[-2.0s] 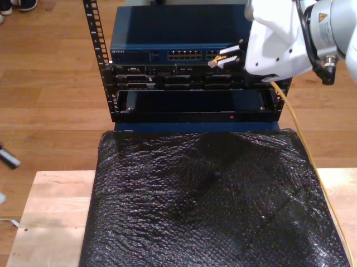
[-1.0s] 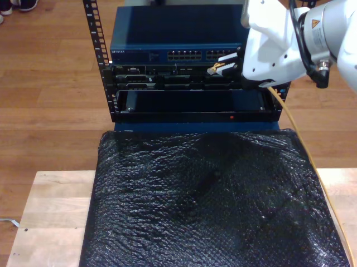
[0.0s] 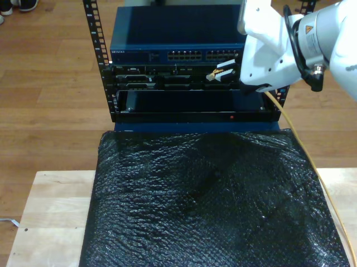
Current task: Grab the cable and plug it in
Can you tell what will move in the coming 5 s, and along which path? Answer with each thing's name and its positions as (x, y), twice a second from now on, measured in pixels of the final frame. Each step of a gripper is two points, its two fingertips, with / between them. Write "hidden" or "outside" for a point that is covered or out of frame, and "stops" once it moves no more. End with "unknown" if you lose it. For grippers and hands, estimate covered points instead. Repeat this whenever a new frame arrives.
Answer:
yellow ethernet cable: (303, 145) (303, 146) (303, 147) (304, 149) (305, 149) (306, 147) (308, 150) (312, 148) (323, 150) stops
right gripper: (216, 77)/(218, 67) (216, 78)/(217, 68) (215, 79)/(217, 69) (215, 83)/(217, 72) (219, 81)/(220, 71) (223, 78)/(225, 69) (221, 84)/(223, 75) (226, 78)/(227, 70) (239, 73)/(241, 66) (251, 76)/(252, 70) (247, 69)/(249, 62)

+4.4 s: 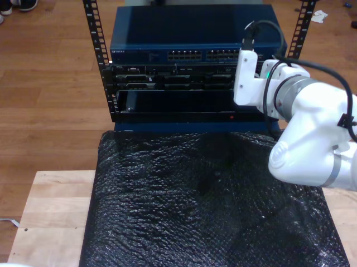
yellow ethernet cable: (326, 153) (325, 151) (320, 150) (314, 148) (311, 146) (310, 143) (309, 146) (307, 149) (306, 153) stops
right gripper: (251, 78)/(253, 71) (249, 70)/(251, 63) (237, 65)/(239, 59) (227, 59)/(229, 53) (230, 52)/(232, 46) (235, 45)/(238, 39) (238, 47)/(239, 42) (240, 52)/(240, 47) (242, 56)/(240, 53) (239, 62)/(238, 59) (244, 63)/(243, 60)

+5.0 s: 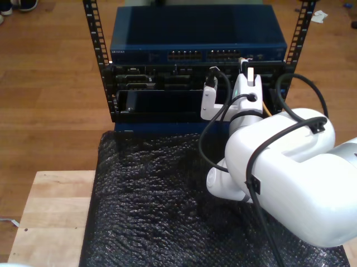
right gripper: (244, 63)/(243, 60) (243, 57)/(242, 54) (243, 57)/(241, 54) (243, 57)/(241, 53) stops

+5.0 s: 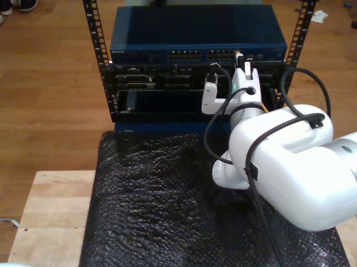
right gripper: (240, 56)/(238, 53) (240, 55)/(238, 52) (240, 55)/(237, 52) (243, 58)/(237, 51) (241, 60)/(234, 52) (243, 60)/(233, 55) (283, 64)/(275, 59) (324, 68)/(318, 62) outside outside outside

